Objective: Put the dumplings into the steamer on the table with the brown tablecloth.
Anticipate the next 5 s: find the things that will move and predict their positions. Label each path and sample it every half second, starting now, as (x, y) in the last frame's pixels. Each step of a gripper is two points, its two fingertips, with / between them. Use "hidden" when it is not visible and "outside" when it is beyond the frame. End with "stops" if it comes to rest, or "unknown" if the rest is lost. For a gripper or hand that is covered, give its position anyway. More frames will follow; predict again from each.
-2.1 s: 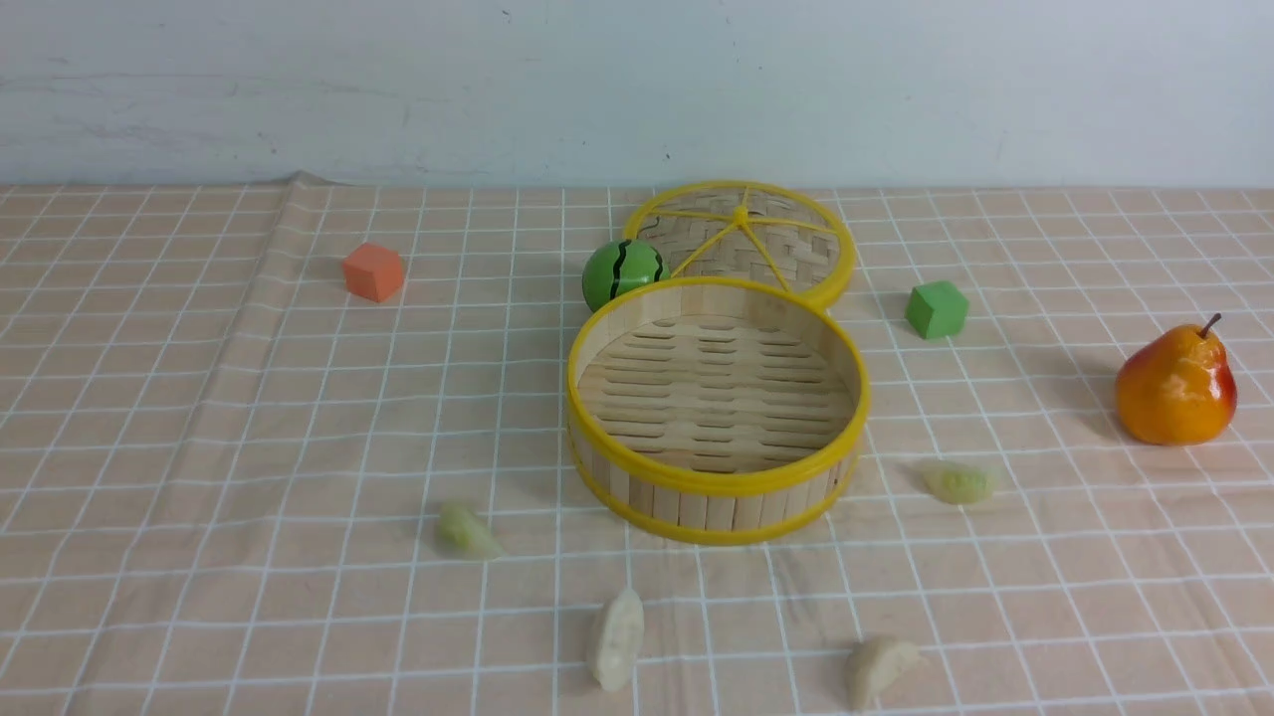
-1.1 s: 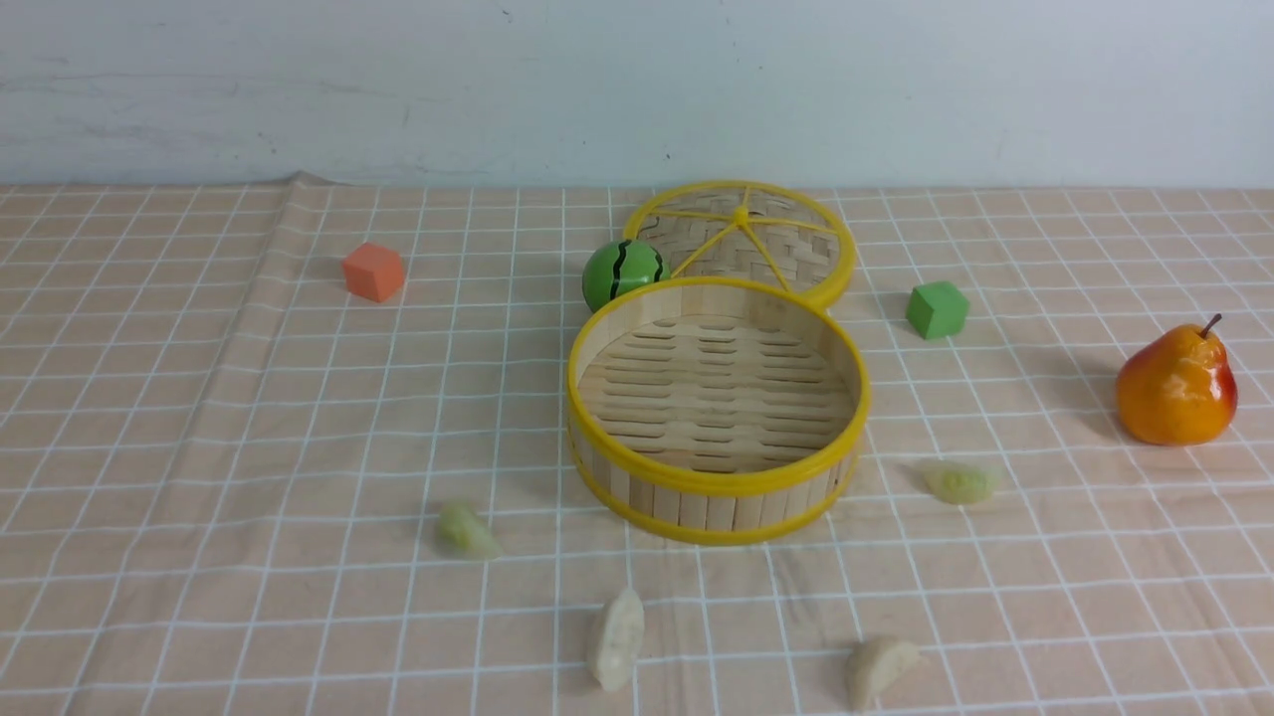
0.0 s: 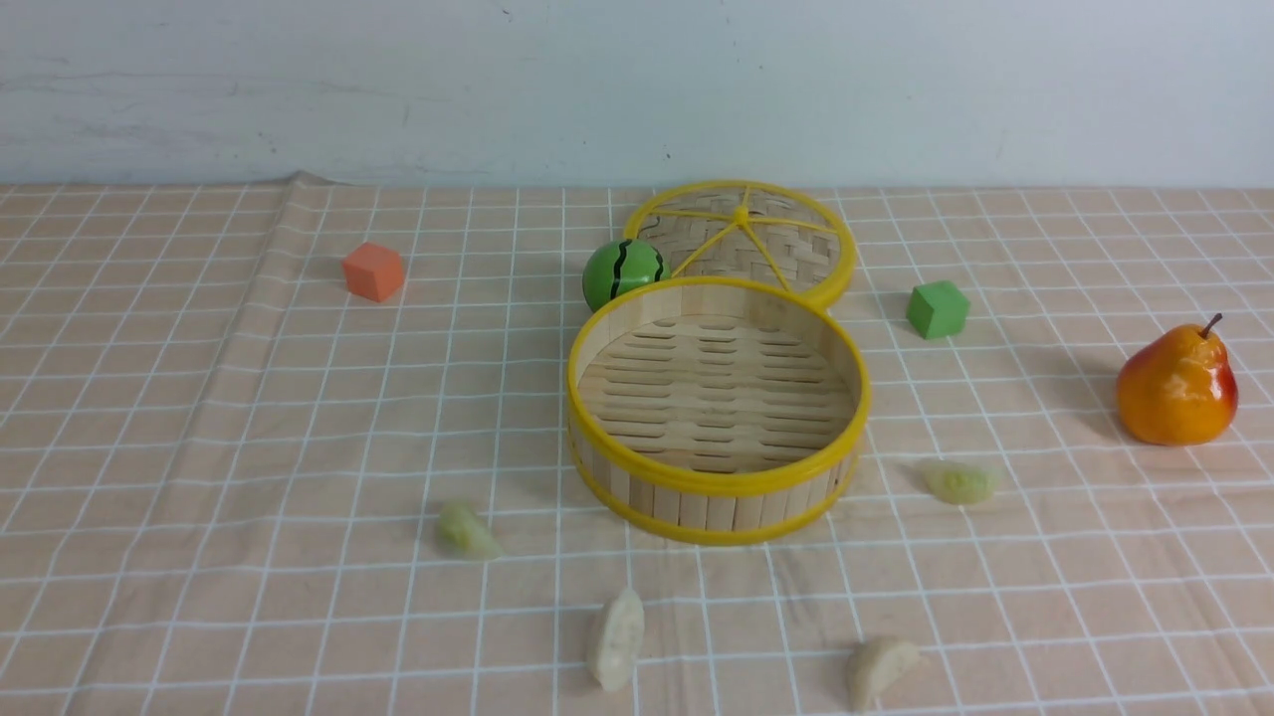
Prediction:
green dumpling: (468, 531) (468, 531) (468, 531) (468, 531) (468, 531) (468, 531) (464, 536) (535, 416) (626, 343) (698, 359) (741, 368)
robot's left gripper: outside outside/(104, 712) (105, 694)/(87, 658) (144, 486)/(144, 486) (257, 512)/(267, 513) (383, 522)/(490, 515) (429, 538)/(495, 523) (446, 479)/(486, 477) (722, 270)/(762, 272) (720, 366)/(755, 370) (673, 202)/(760, 204)
robot's right gripper: outside outside outside (1248, 504)/(1248, 504) (1081, 641)/(1081, 640) (1081, 644)/(1082, 643) (1086, 640)/(1088, 638) (1078, 649)/(1081, 646) stops

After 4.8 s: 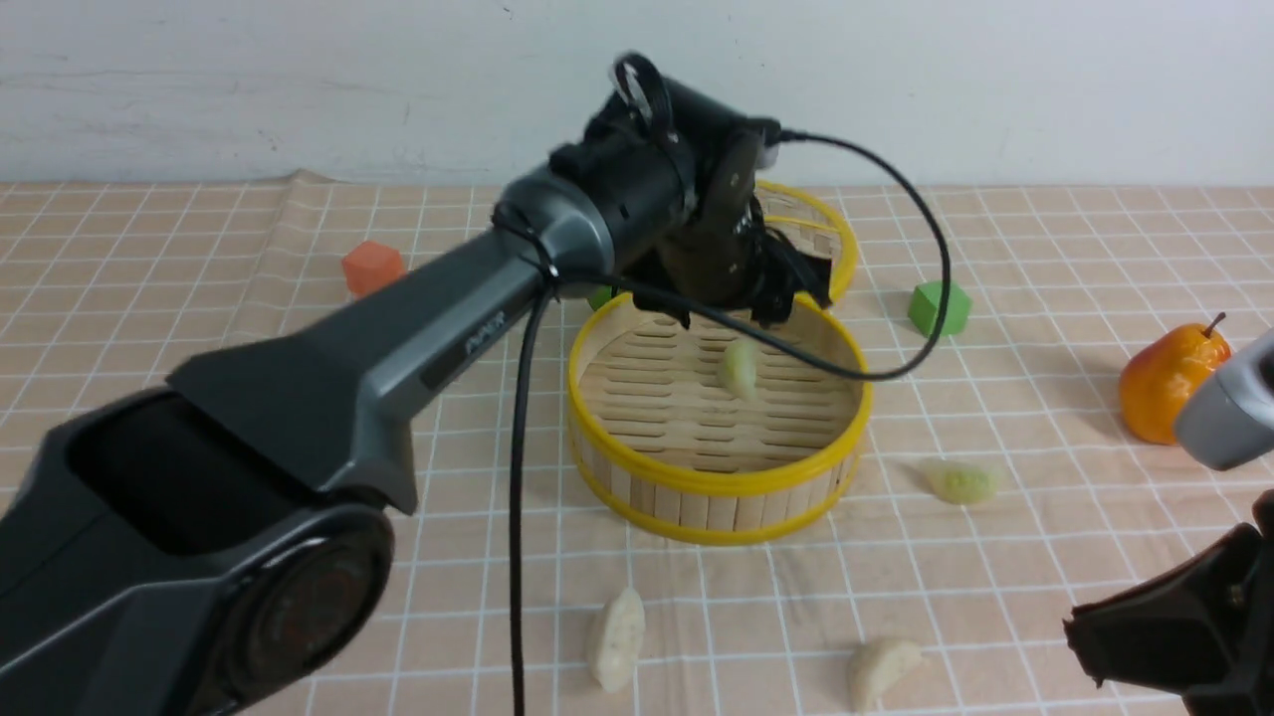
white dumpling: (619, 638) (619, 638) (619, 638) (619, 638) hidden (695, 346) (686, 346) (672, 346) (678, 363) stops
robot's left gripper: (698, 308)/(771, 314) (588, 138)/(689, 147) (478, 545)/(573, 570) (561, 626)/(644, 658) (584, 622)/(630, 641) (633, 471)/(674, 485) (669, 330)/(706, 333) (654, 349)/(712, 357) (605, 117)/(651, 120) outside (73, 449)/(73, 449)
robot's right gripper: (1075, 647)/(1081, 641) (1072, 647)/(1079, 639) (1089, 641)/(1099, 631) (1094, 641)/(1105, 628) (1094, 641)/(1106, 628) (1094, 642)/(1107, 628) (1093, 643)/(1108, 627) (1095, 633)/(1111, 616) (1083, 673)/(1085, 670) (887, 686)/(907, 677) (815, 666)/(920, 674)

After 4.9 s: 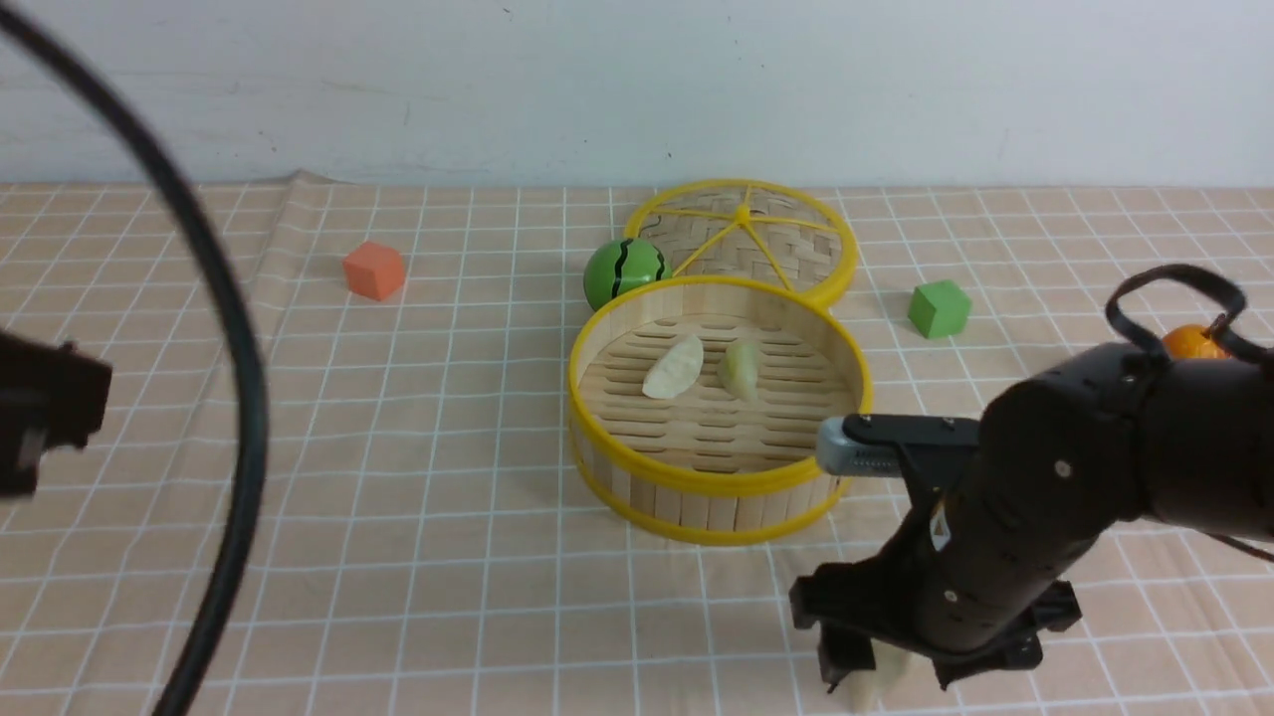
white dumpling: (884, 668) (823, 585) (763, 501) (703, 418) (694, 427) stops
green dumpling: hidden hidden hidden (959, 483) (959, 483) (959, 483) hidden hidden hidden hidden (766, 418)
robot's left gripper: (94, 387)/(94, 387) (62, 493)/(62, 493) (44, 493)/(44, 493) (47, 489)/(47, 489) (32, 477)/(33, 477) (41, 470)/(44, 471) (82, 477)/(86, 478) (156, 502)/(160, 503) (168, 491)/(176, 493) (152, 528)/(161, 531) (60, 652)/(71, 658)
robot's right gripper: (826, 664)/(929, 663) (831, 665)/(886, 675) (810, 524)/(849, 518) (679, 418)/(712, 412) (667, 441)/(737, 422) (899, 355)/(975, 325) (958, 488)/(989, 437) (952, 508)/(972, 476) (912, 396)/(933, 375) (753, 417)/(781, 406) (739, 417)/(804, 395)

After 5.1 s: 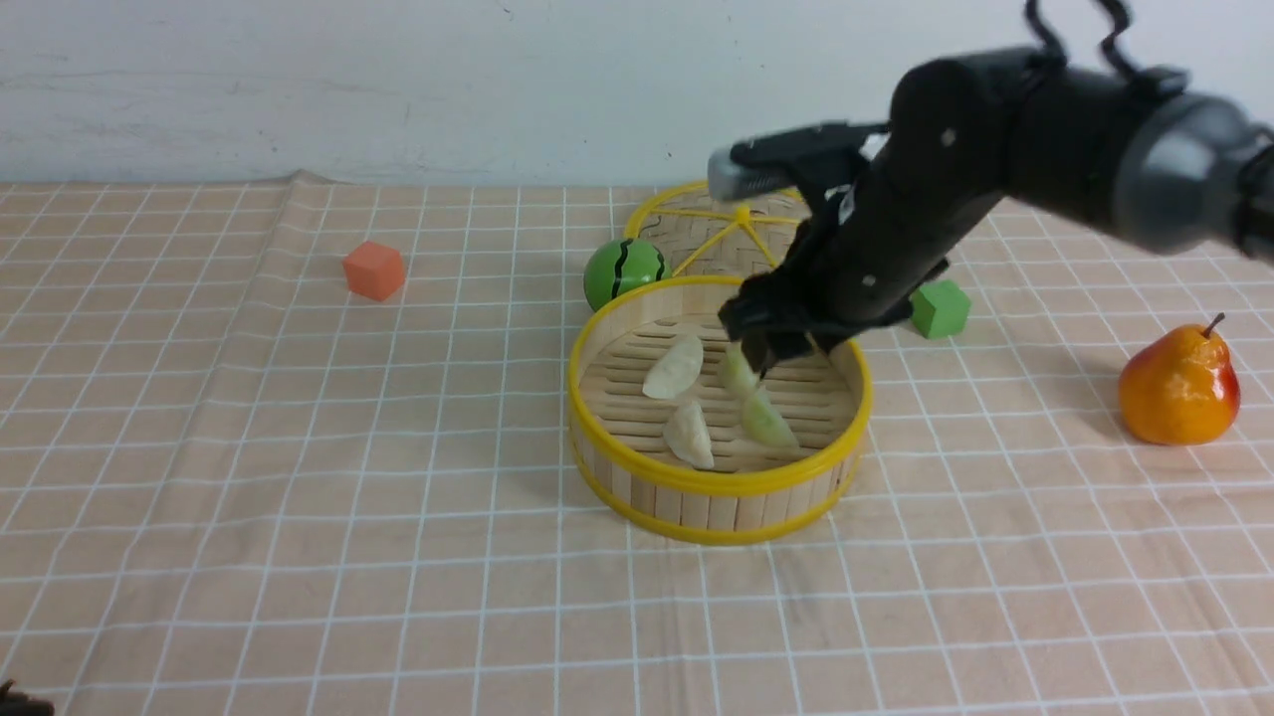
robot's left gripper: (33, 707)/(44, 712) outside outside outside outside outside outside outside outside outside outside
robot's right gripper: (749, 370)/(812, 349) (936, 141)/(936, 141) (1218, 276)/(1218, 275) outside outside outside outside outside stops

